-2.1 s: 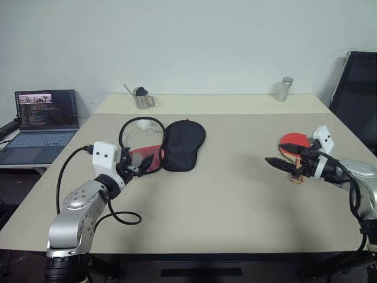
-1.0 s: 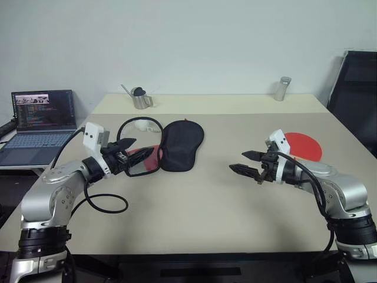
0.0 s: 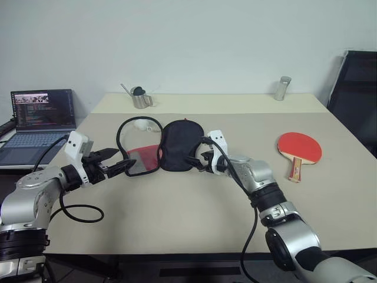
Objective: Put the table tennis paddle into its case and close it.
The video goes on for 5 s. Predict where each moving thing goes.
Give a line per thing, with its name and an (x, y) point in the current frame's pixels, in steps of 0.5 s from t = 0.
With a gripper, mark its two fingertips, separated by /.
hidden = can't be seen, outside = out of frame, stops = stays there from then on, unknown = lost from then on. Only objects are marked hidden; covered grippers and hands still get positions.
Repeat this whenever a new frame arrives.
red and black paddle case: (161, 146) (160, 146) (157, 146) (163, 141) (173, 137) (192, 141) (210, 142) (218, 147) stops
white plush zipper charm: (143, 124) (142, 125) (138, 125) (142, 123) (149, 121) (165, 123) (182, 125) (190, 126) stops
left gripper: (120, 150)/(137, 160) (119, 149)/(136, 159) (119, 147)/(136, 158) (131, 139)/(148, 151) (145, 133)/(161, 146) (156, 138)/(171, 153) (161, 139)/(175, 153) (164, 134)/(178, 149) (164, 135)/(178, 149) (167, 135)/(180, 150) (177, 137)/(189, 154)
right gripper: (200, 154)/(184, 159) (187, 156)/(181, 163) (180, 162)/(176, 171) (189, 157)/(187, 161) (202, 150)/(200, 153) (226, 154)/(224, 157) (246, 155)/(245, 158) (253, 165)/(251, 168) (256, 162)/(254, 165) (264, 157)/(261, 159) (283, 153)/(274, 152)

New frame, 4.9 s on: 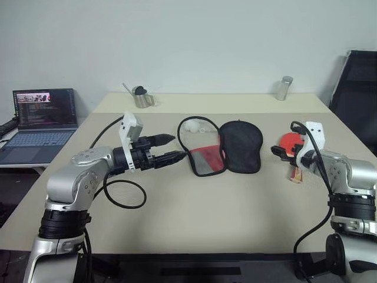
red table tennis paddle: (299, 153) (299, 153) (297, 151) (295, 150) (285, 144) (260, 135) (237, 140) (236, 139) (240, 138) stops
left gripper: (176, 137)/(188, 153) (181, 136)/(193, 155) (178, 137)/(189, 155) (174, 137)/(185, 155) (169, 138)/(182, 155) stops
right gripper: (279, 150)/(271, 149) (299, 165)/(287, 166) (299, 163)/(289, 164) (300, 162)/(290, 162) (291, 156)/(283, 156) (268, 148)/(260, 149) (246, 154)/(238, 156) (243, 153)/(235, 154) (247, 152)/(239, 153) (249, 151)/(241, 152) (250, 151)/(238, 152)

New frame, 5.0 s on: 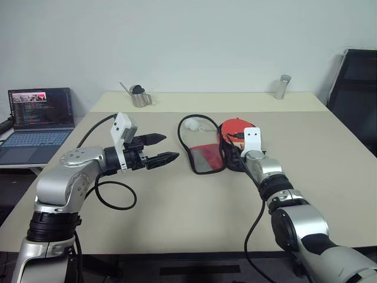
red and black paddle case: (221, 144) (221, 144) (221, 144) (221, 144) (221, 144) (223, 143) (235, 141) (245, 142) (245, 143) (243, 143) (241, 143)
red table tennis paddle: (241, 139) (242, 139) (243, 139) (243, 139) (243, 139) (243, 139) (248, 139) (250, 139) (246, 139) (244, 138) (242, 138)
white plush zipper charm: (192, 125) (192, 125) (192, 125) (192, 125) (192, 125) (195, 124) (199, 123) (200, 122) (196, 122) stops
left gripper: (167, 137)/(180, 154) (164, 135)/(178, 152) (147, 141)/(164, 151) (164, 141)/(180, 152) (165, 143)/(180, 151) (176, 144)/(191, 148) (193, 138)/(211, 142) (213, 129)/(231, 135) (226, 122)/(244, 128) (208, 124)/(223, 133) (190, 125)/(202, 138)
right gripper: (250, 151)/(238, 152) (253, 147)/(234, 149) (249, 126)/(230, 138) (249, 127)/(236, 144) (251, 129)/(237, 144) (259, 128)/(244, 144) (266, 131)/(249, 148) (275, 132)/(258, 147) (285, 135)/(265, 147) (273, 141)/(258, 147) (261, 148)/(251, 148)

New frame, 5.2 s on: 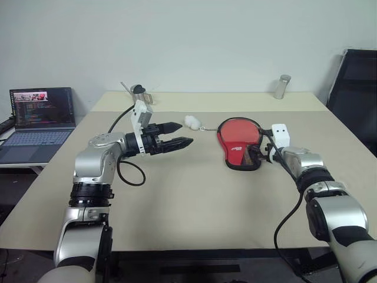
red and black paddle case: (240, 143) (237, 143) (236, 143) (232, 144) (225, 154) (217, 170) (209, 187) (203, 202) stops
red table tennis paddle: (241, 138) (237, 138) (236, 139) (233, 140) (226, 149) (218, 164) (210, 181) (204, 195) stops
white plush zipper charm: (193, 123) (190, 123) (189, 123) (188, 124) (190, 123) (191, 130) (191, 141) (188, 150) (184, 151) (187, 151) (187, 151)
left gripper: (183, 126)/(194, 140) (178, 122)/(190, 136) (174, 122)/(186, 135) (166, 132)/(177, 147) (165, 143)/(175, 158) (166, 158)/(172, 176) (163, 177)/(164, 200) (161, 193)/(159, 220) (165, 193)/(162, 220) (166, 192)/(163, 220) (164, 186)/(165, 212)
right gripper: (257, 150)/(248, 148) (249, 152)/(243, 149) (245, 153)/(242, 150) (240, 155)/(238, 152) (230, 164)/(229, 161) (222, 182)/(220, 179) (215, 203)/(213, 200) (210, 221)/(208, 218) (215, 223)/(213, 220) (222, 221)/(216, 222) (229, 193)/(218, 203)

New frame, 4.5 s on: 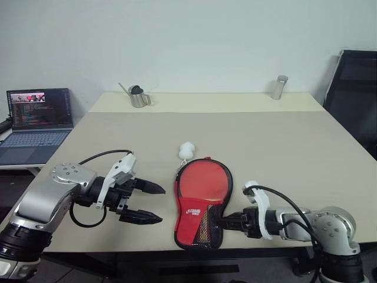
left gripper: (166, 192)/(163, 220) (164, 186)/(165, 212) (162, 181)/(166, 205) (159, 178)/(166, 199) (158, 176)/(167, 196) (159, 176)/(167, 196) (160, 173)/(169, 192) (152, 159)/(165, 175) (152, 147)/(168, 157) (169, 145)/(185, 152) (181, 146)/(194, 151)
right gripper: (222, 221)/(216, 222) (229, 193)/(218, 203) (232, 176)/(219, 189) (231, 177)/(217, 183) (227, 179)/(214, 180) (222, 180)/(207, 182) (227, 163)/(213, 169) (216, 161)/(202, 173) (203, 172)/(189, 187) (209, 174)/(194, 188) (207, 175)/(192, 188)

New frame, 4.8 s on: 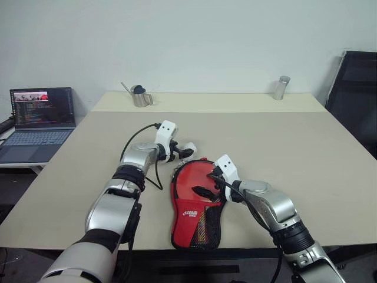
white plush zipper charm: (188, 152) (189, 152) (190, 152) (183, 153) (176, 155) (174, 153) (185, 145) (196, 138) (215, 136) (234, 154) (228, 159)
left gripper: (180, 145)/(194, 151) (183, 147)/(194, 152) (186, 149)/(194, 153) (180, 150)/(187, 154) (173, 151)/(180, 156) (170, 150)/(177, 154) (181, 143)/(188, 146) (192, 136)/(199, 140) (212, 134)/(218, 139) (230, 150)/(236, 157) (217, 151)/(225, 159)
right gripper: (207, 175)/(191, 188) (208, 175)/(193, 187) (210, 175)/(194, 186) (210, 176)/(194, 188) (208, 178)/(193, 190) (207, 179)/(192, 192) (208, 181)/(193, 194) (210, 184)/(194, 198) (211, 187)/(195, 201) stops

